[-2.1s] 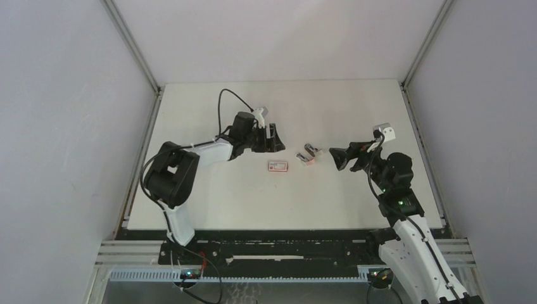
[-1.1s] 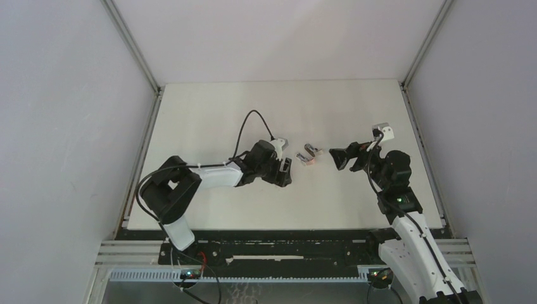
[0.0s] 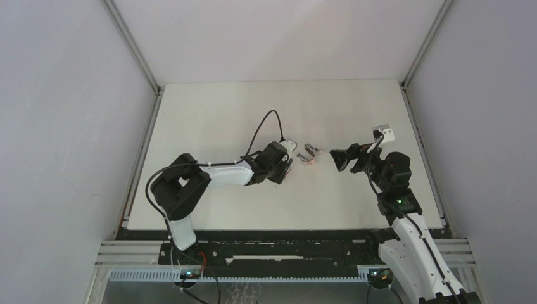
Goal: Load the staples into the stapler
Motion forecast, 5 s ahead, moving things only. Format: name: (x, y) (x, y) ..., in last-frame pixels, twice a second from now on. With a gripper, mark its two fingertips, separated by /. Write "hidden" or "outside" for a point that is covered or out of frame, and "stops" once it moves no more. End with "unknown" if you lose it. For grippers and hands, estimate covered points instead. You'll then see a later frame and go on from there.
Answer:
red and white staple box sleeve: (282, 169) (286, 179) (289, 186) (291, 187) (292, 190) (290, 192) (285, 194) (279, 197) (275, 198) stops
robot's left gripper: (278, 173)/(284, 177) (277, 182)/(282, 186) (285, 187)/(288, 191) (287, 187)/(291, 192) (287, 189)/(291, 194) (286, 189)/(290, 194) (280, 194)/(284, 200) (275, 197)/(279, 203) (267, 191)/(276, 203) (243, 165)/(262, 175) (197, 150)/(216, 145)
robot's right gripper: (332, 150)/(350, 147) (324, 160)/(336, 159) (305, 177)/(311, 177) (300, 180)/(304, 180) (297, 183)/(300, 183) (298, 183)/(298, 183) (299, 184)/(300, 184) (303, 187)/(303, 187) (308, 184)/(309, 184) (312, 176)/(322, 176) (298, 181)/(307, 180)

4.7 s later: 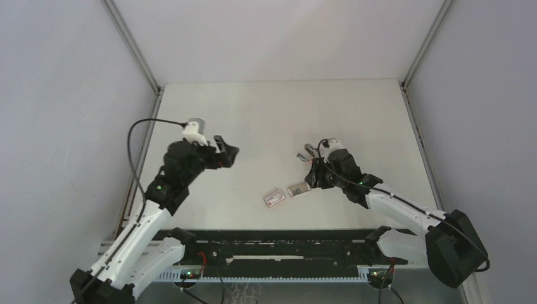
robot's left gripper: (218, 148)/(238, 148) (188, 153)/(208, 147) (182, 155)/(203, 149) (182, 155)/(203, 149) (182, 155)/(203, 149) (182, 156)/(203, 149) (181, 155)/(201, 149) (217, 152)/(235, 154) (226, 149)/(242, 151) (270, 168)/(285, 173) (287, 169)/(296, 174)
robot's right gripper: (306, 179)/(316, 178) (294, 181)/(301, 180) (298, 184)/(300, 184) (297, 187)/(300, 186) (297, 186)/(300, 186) (298, 187)/(299, 186) (298, 184)/(299, 184) (303, 170)/(304, 170) (296, 172)/(300, 171) (316, 158)/(326, 158) (324, 160)/(334, 161)

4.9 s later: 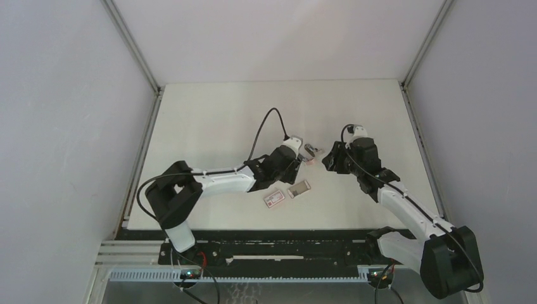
robot's left gripper: (286, 169)/(296, 173) (287, 174)/(295, 178) (289, 175)/(293, 178) (289, 176)/(293, 178) (290, 176)/(292, 177) (286, 161)/(287, 161) (285, 161)/(285, 163) (284, 165)/(284, 166) stops
robot's right gripper: (324, 160)/(333, 161) (325, 162)/(334, 163) (326, 162)/(336, 163) (327, 162)/(337, 163) (327, 163)/(337, 164) (318, 159)/(330, 157) (302, 168)/(307, 158) (289, 169)/(291, 160) (284, 165)/(285, 157) (283, 164)/(283, 160) (284, 163)/(285, 162)

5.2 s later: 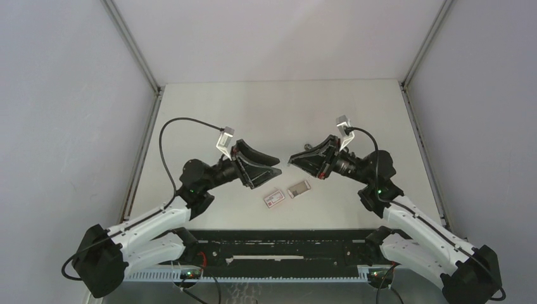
small metal staple strip: (289, 164) (294, 150) hidden hidden hidden hidden hidden hidden hidden hidden hidden
robot's left gripper: (279, 160)/(281, 169) (215, 141)/(228, 139) (199, 155)/(214, 150) (194, 158)/(210, 153) stops
robot's right gripper: (290, 157)/(291, 156) (294, 145)/(296, 143) (292, 146)/(294, 144) (297, 148)/(298, 147) (298, 149)/(299, 148) (296, 151)/(298, 150) (296, 152)/(297, 151) (296, 153)/(297, 151) (297, 154)/(298, 152) stops

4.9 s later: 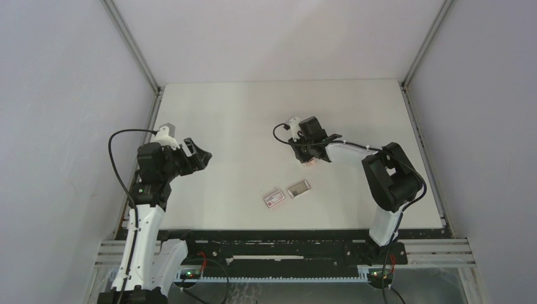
robot's left gripper: (193, 159)/(210, 154) (191, 158)/(208, 153) (220, 163)/(237, 166) (233, 157)/(250, 158) (219, 155)/(236, 153) (219, 155)/(236, 153) (221, 158)/(237, 156) (257, 165)/(270, 170) (273, 158)/(281, 164) (282, 166)/(287, 170) (283, 165)/(287, 167)
robot's right gripper: (297, 157)/(300, 154) (297, 152)/(302, 148) (302, 154)/(311, 149) (291, 183)/(299, 180) (294, 189)/(298, 188) (294, 190)/(296, 189) (293, 185)/(294, 185) (293, 161)/(293, 161) (289, 159)/(289, 159) stops

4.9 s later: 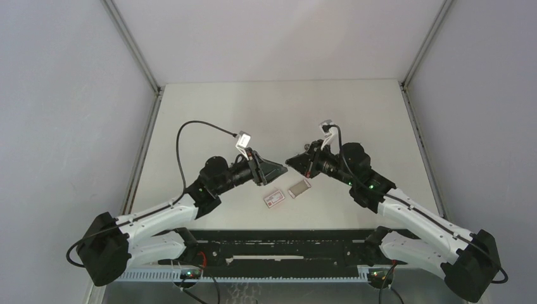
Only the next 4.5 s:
small metal staple strip: (286, 165) (287, 164) (287, 164) (288, 164) (288, 164) (288, 164) (288, 162) (287, 163) (286, 173) (285, 182)
robot's left gripper: (284, 166)/(287, 168) (284, 162)/(286, 163) (286, 164)/(288, 165) (288, 165)/(289, 165) (288, 165)/(289, 165) (289, 165)/(289, 165) (290, 164)/(290, 164) (287, 166)/(287, 166) (286, 179)/(286, 179) (286, 183)/(286, 183)
robot's right gripper: (287, 161)/(287, 161) (287, 160)/(288, 160) (288, 161)/(288, 160) (288, 161)/(288, 160) (287, 161)/(288, 160) (287, 161)/(288, 161) (285, 163)/(294, 159) (295, 161)/(301, 152) (292, 181)/(290, 167) (286, 185)/(284, 175)

